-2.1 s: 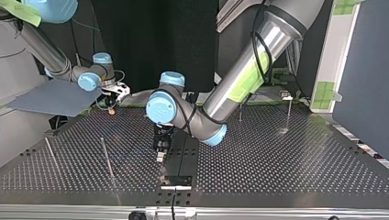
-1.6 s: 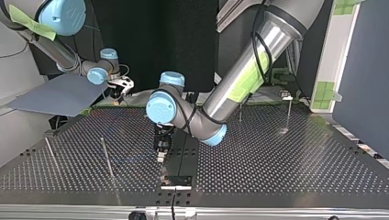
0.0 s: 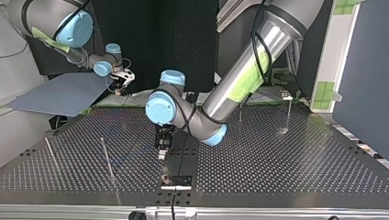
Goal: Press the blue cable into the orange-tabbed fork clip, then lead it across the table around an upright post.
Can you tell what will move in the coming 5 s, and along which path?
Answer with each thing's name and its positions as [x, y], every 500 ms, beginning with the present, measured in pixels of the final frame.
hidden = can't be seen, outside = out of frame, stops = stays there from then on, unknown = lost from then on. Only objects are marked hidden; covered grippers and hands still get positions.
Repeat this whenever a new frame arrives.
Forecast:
blue cable: [165, 141] [164, 139] [163, 139] [161, 136] [159, 133] stops
robot's left gripper: [162, 153] [159, 149] [153, 157] [141, 150] [127, 142] [110, 128] [117, 125] [122, 130] [126, 131] [131, 133] [135, 134]

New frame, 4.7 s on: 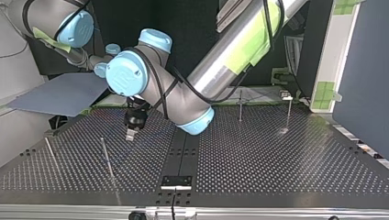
robot's left gripper: [133, 134] [135, 134] [131, 121] [135, 121] [155, 141] [176, 151] [185, 145] [187, 131] [191, 120] [194, 110] [204, 101]

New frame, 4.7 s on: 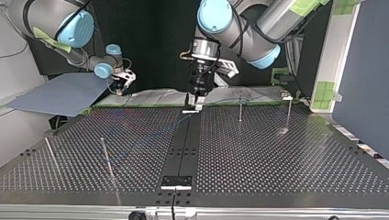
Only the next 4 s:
robot's left gripper: [195, 106] [209, 95] [215, 79] [215, 68] [219, 62] stops

